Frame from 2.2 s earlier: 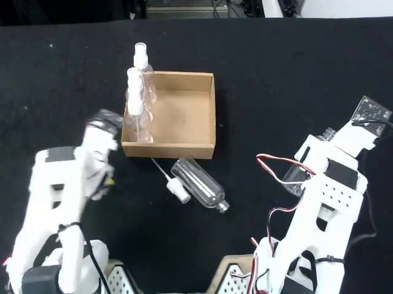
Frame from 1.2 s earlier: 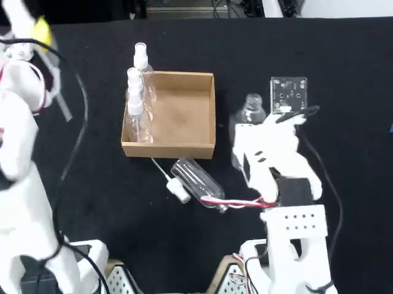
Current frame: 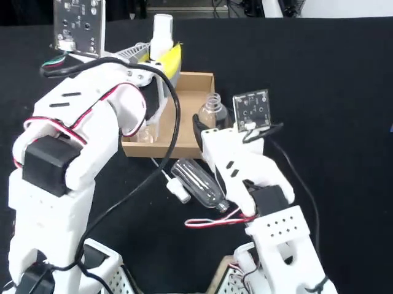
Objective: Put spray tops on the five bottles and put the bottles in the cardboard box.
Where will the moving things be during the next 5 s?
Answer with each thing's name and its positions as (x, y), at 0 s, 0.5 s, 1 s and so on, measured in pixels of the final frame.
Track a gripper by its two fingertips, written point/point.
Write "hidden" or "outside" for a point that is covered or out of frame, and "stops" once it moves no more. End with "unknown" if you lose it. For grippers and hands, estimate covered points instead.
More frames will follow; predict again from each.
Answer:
clear plastic bottle: (213, 123) (215, 126) (216, 128) (217, 129) (217, 129) (217, 129) (217, 129) (217, 129) (217, 129) (218, 126) (222, 111)
white spray top: (161, 49) (176, 38) (191, 28) (196, 26) (201, 26) (212, 29) (212, 37) (213, 64) (215, 88) (221, 99) (237, 82)
left gripper: (161, 42)/(181, 43) (174, 30)/(194, 31) (188, 18)/(207, 18) (192, 15)/(212, 15) (197, 15)/(217, 15) (209, 21)/(230, 21) (209, 27)/(230, 28) (209, 55)/(230, 57) (203, 76)/(235, 79) (164, 80)/(212, 84) (46, 92)/(84, 81)
right gripper: (195, 115)/(230, 109) (196, 117)/(231, 111) (197, 119)/(232, 113) (198, 119)/(233, 114) (198, 119)/(233, 114) (198, 119)/(233, 114) (198, 119)/(233, 114) (198, 121)/(233, 114) (198, 121)/(233, 114) (200, 115)/(235, 110) (209, 89)/(247, 91)

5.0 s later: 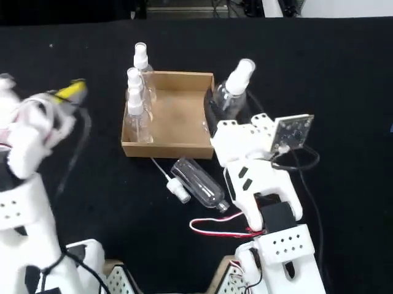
clear plastic bottle: (222, 111) (218, 88) (209, 84) (207, 78) (208, 76) (206, 84) (206, 87) stops
white spray top: (237, 82) (233, 62) (217, 58) (216, 53) (216, 53) (213, 61) (210, 64) (213, 62) stops
left gripper: (46, 92)/(84, 81) (61, 127)/(81, 120) (70, 138)/(86, 130) stops
right gripper: (209, 89)/(247, 91) (204, 69)/(242, 72) (195, 68)/(227, 68) (194, 61)/(224, 61) (196, 60)/(225, 61) (195, 66)/(222, 67) (193, 70)/(221, 69) (195, 69)/(224, 67) (195, 69)/(224, 67) (195, 69)/(224, 67) (195, 69)/(234, 67)

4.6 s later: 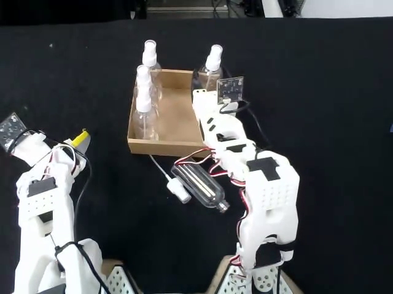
clear plastic bottle: (209, 85) (209, 86) (209, 88) (200, 89) (194, 93) stops
white spray top: (213, 62) (213, 64) (214, 67) (229, 69) (226, 74) (225, 75) hidden hidden hidden hidden (225, 75)
right gripper: (195, 69)/(224, 67) (195, 69)/(237, 67) (196, 76)/(238, 73) (198, 72)/(242, 70) (203, 66)/(247, 64) (213, 70)/(247, 79) (207, 80)/(234, 95) (198, 89)/(221, 103) (203, 89)/(228, 101) (215, 87)/(241, 95) (226, 95)/(249, 95)

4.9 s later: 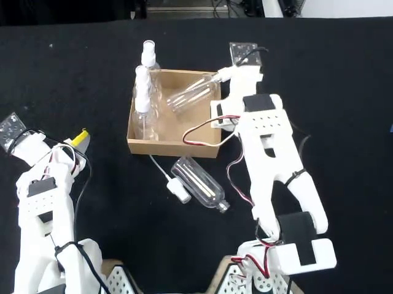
right gripper: (226, 93)/(249, 93) (225, 101)/(248, 100) (224, 110)/(248, 108) (223, 111)/(250, 108) (223, 111)/(252, 107) (222, 112)/(248, 105) (219, 114)/(243, 105) (217, 113)/(239, 103) (217, 111)/(236, 100) (221, 107)/(242, 96) (197, 141)/(218, 129)

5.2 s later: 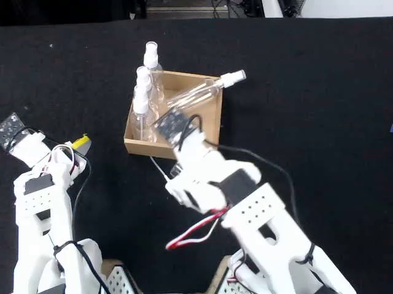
clear plastic bottle: (200, 186) (200, 186) (205, 185) (214, 184) stops
white spray top: (173, 187) hidden hidden hidden hidden (177, 198) (187, 202) (235, 190) (282, 179) (300, 176) hidden
right gripper: (179, 165)/(200, 152) (165, 191)/(187, 168) (169, 193)/(188, 170) (171, 193)/(193, 167) (172, 194)/(192, 170) (176, 201)/(190, 187) (192, 211)/(200, 200) (242, 201)/(248, 188) (282, 189)/(292, 181) (288, 163)/(304, 161) (253, 122)/(273, 121)

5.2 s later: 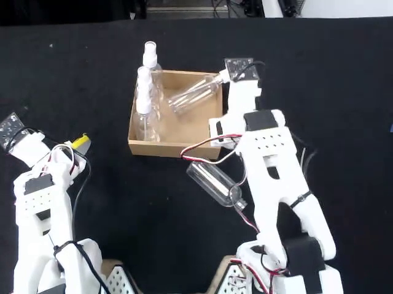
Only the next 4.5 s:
clear plastic bottle: (194, 94) (194, 94) (194, 94) (194, 95) (195, 95) (195, 96) (195, 98) (196, 102) (196, 105) (195, 109)
white spray top: (227, 76) (227, 76) (227, 76) (228, 76) (228, 77) (229, 78) (230, 80) (231, 83) (231, 87) (230, 90)
cardboard box: (176, 115) (176, 115) (176, 115) (176, 115) (176, 115) (176, 116) (177, 119) (178, 122) (179, 126) (180, 130)
clear plastic bottle: (216, 184) (216, 184) (216, 184) (216, 184) (215, 185) (215, 186) (213, 188) (212, 190) (211, 192) (210, 194)
clear bottle with spray top: (152, 73) (152, 73) (152, 73) (153, 73) (153, 73) (154, 74) (155, 77) (155, 81) (155, 85) (154, 90)
clear bottle with spray top: (147, 96) (147, 96) (147, 96) (147, 96) (147, 96) (148, 97) (149, 100) (149, 104) (149, 109) (149, 114)
clear bottle with spray top: (146, 117) (146, 117) (146, 117) (146, 117) (146, 117) (146, 118) (147, 121) (147, 126) (148, 132) (148, 137)
right gripper: (230, 116)/(251, 113) (223, 114)/(251, 108) (222, 113)/(248, 107) (222, 114)/(248, 108) (222, 115)/(247, 109) (220, 115)/(245, 108) (221, 117)/(244, 108) (221, 120)/(243, 109) (221, 123)/(242, 112) (221, 126)/(242, 115)

